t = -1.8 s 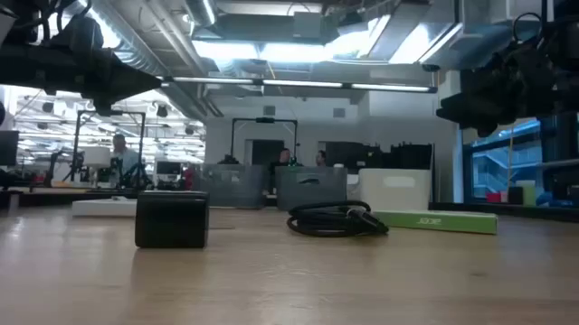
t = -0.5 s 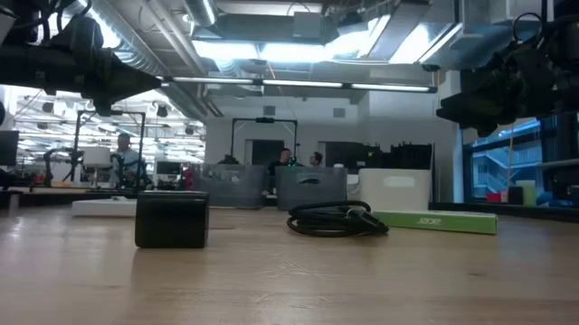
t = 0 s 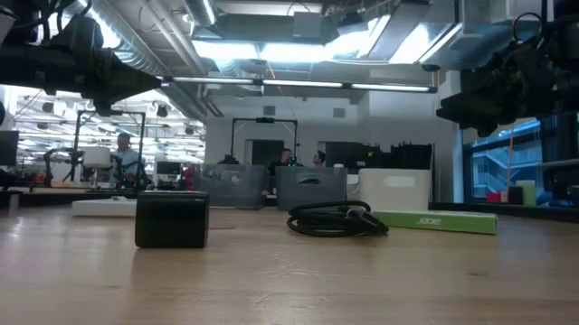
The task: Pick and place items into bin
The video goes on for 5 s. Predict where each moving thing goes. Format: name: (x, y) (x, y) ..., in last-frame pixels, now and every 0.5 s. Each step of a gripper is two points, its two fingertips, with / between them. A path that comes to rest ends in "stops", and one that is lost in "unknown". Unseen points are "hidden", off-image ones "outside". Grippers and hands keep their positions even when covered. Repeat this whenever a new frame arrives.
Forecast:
robot's left gripper: (162, 86)/(162, 86) (162, 86)/(162, 86) (162, 86)/(162, 86) (162, 86)/(162, 86) (162, 84)/(162, 84) (162, 85)/(163, 83) (162, 88)/(163, 80) (163, 62)/(162, 48) outside outside outside

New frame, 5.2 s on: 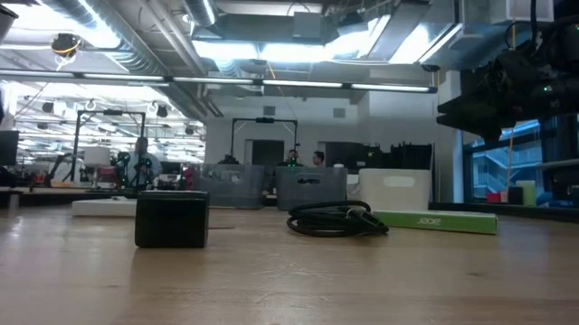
robot's left gripper: outside (261, 10)/outside (222, 108)/(226, 71) (188, 181)/(187, 173) (188, 181)/(183, 175) (187, 182)/(181, 175) (175, 215)/(166, 217) (176, 218)/(170, 220) stops

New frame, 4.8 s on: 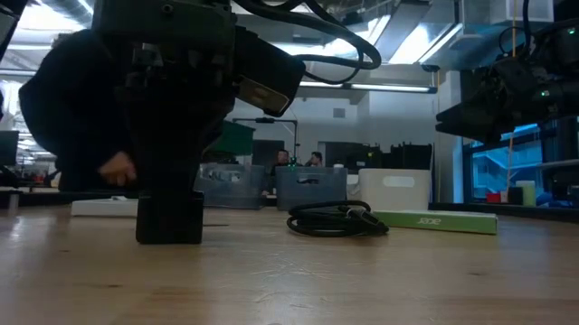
black charger block: (169, 218) (168, 218) (163, 184) (236, 80) (248, 80) (238, 149) (234, 176) (233, 190) hidden hidden hidden
robot's left gripper: (177, 218)/(172, 220) (175, 218)/(170, 219) (174, 187)/(168, 183) (238, 79)/(241, 68) (247, 80)/(257, 78) (233, 145)/(244, 146) (232, 191)/(243, 192) (231, 195)/(243, 196) (233, 179)/(246, 181) (259, 105)/(271, 99) (294, 65)/(303, 51)

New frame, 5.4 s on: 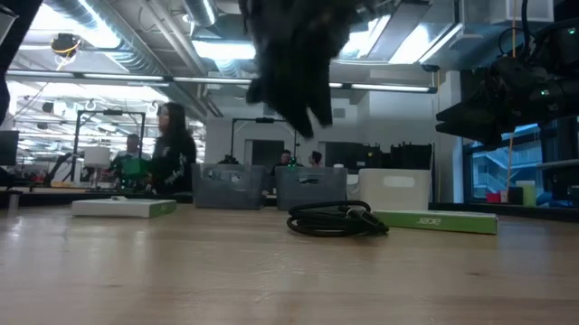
coiled black cable: (337, 219) (337, 219) (337, 218) (333, 217) (322, 209) (311, 200) (324, 137) (332, 100) (321, 125) (313, 150) (311, 167)
robot's left gripper: (310, 138)/(327, 127) (305, 177)/(323, 171) (302, 215)/(320, 213) (302, 217)/(320, 216) (286, 218)/(297, 219) (290, 217)/(292, 217) (308, 143)/(310, 142) (325, 97)/(326, 96) (301, 125)/(302, 124) (298, 166)/(299, 166) (299, 182)/(302, 181)

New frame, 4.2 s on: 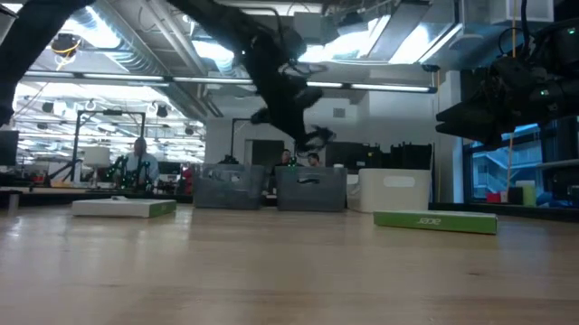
coiled black cable: (315, 140) (313, 157) (310, 173) (308, 187) hidden hidden hidden hidden hidden hidden hidden
robot's left gripper: (303, 141)/(304, 141) (299, 176)/(300, 176) (299, 182)/(302, 181) (298, 181)/(304, 180) (321, 103)/(327, 99) (368, 93)/(375, 85) (411, 163)/(422, 156) (394, 180)/(405, 176) (391, 207)/(402, 204) (386, 212)/(397, 209) (381, 214)/(392, 212)
robot's right gripper: (438, 126)/(437, 136) (438, 127)/(437, 137) (438, 127)/(437, 137) (438, 127)/(437, 137) (438, 125)/(437, 136) (462, 112)/(452, 126) (479, 102)/(464, 121) (485, 137)/(476, 155) (489, 178)/(492, 193) (497, 193)/(499, 208) (511, 193)/(504, 207)

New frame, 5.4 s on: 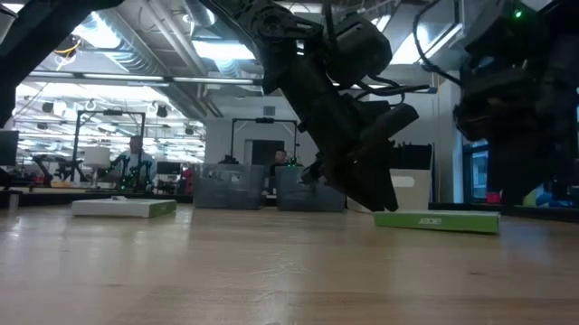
robot's left gripper: (380, 215)/(391, 213) (378, 217)/(389, 214) (378, 216)/(389, 214) (393, 164)/(401, 161) (403, 167)/(399, 177) (399, 180)/(390, 194) (406, 187)/(396, 203) (398, 215)/(385, 231) (386, 227)/(376, 238) (383, 227)/(375, 237) (381, 229)/(378, 233)
robot's right gripper: (494, 205)/(508, 217) (477, 220)/(493, 233) (468, 229)/(483, 242) (474, 232)/(489, 244) (475, 233)/(489, 245) (475, 233)/(489, 244) (470, 229)/(484, 242) (471, 227)/(484, 241) (461, 214)/(475, 232) (452, 211)/(467, 229) (451, 211)/(466, 229)

